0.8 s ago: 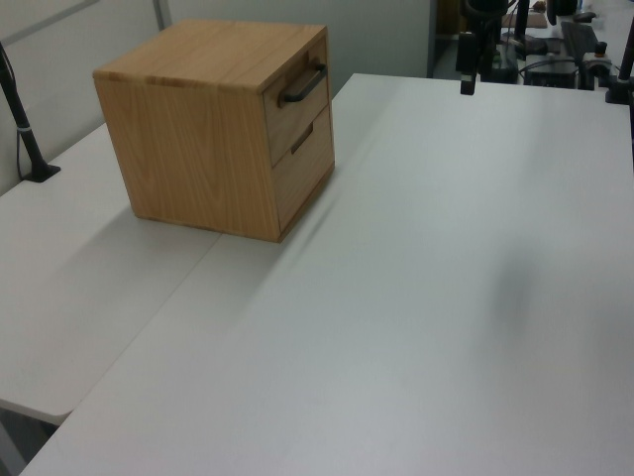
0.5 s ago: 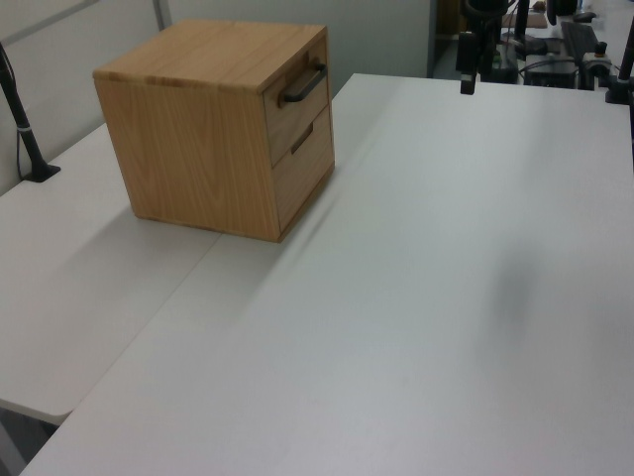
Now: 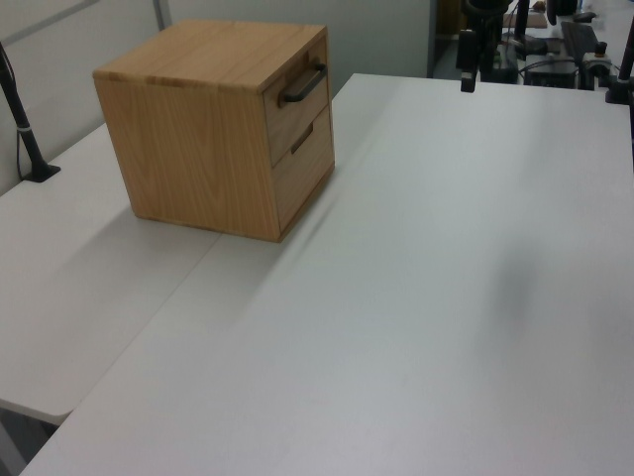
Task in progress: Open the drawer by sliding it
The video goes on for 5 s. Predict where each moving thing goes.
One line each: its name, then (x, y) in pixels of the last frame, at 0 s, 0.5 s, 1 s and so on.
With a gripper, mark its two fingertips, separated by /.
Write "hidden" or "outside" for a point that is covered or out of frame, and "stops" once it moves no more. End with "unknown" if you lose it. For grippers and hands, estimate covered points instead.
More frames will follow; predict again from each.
gripper: (485, 73)/(467, 91) (491, 73)/(474, 92) (496, 62)/(469, 78) (470, 53)/(423, 55) (430, 61)/(385, 44) (371, 81)/(334, 52) (341, 88)/(312, 52) (337, 109)/(311, 71) (334, 104)/(314, 71) (329, 104)/(314, 77) (318, 96)/(309, 80)

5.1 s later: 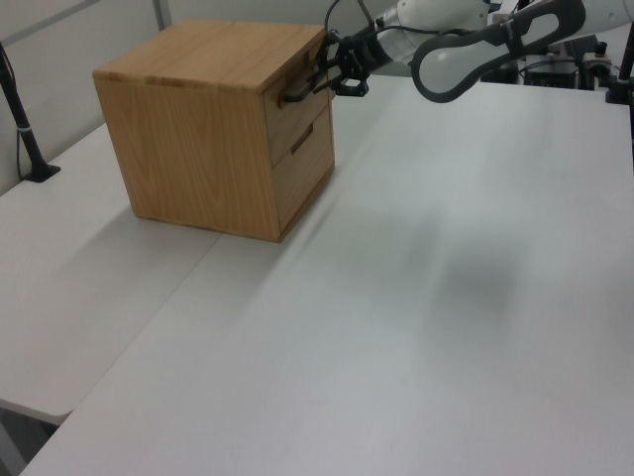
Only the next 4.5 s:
wooden drawer with black handle: (296, 99) (296, 99) (307, 103) (324, 107) (332, 109) stops
gripper: (314, 90)/(308, 80) (312, 89)/(308, 82) (331, 91)/(326, 85) (365, 95)/(360, 89) (380, 97)/(375, 91) (397, 111)/(378, 88) (426, 67)/(388, 39) (458, 49)/(413, 40) (489, 49)/(456, 61) (504, 48)/(486, 69)

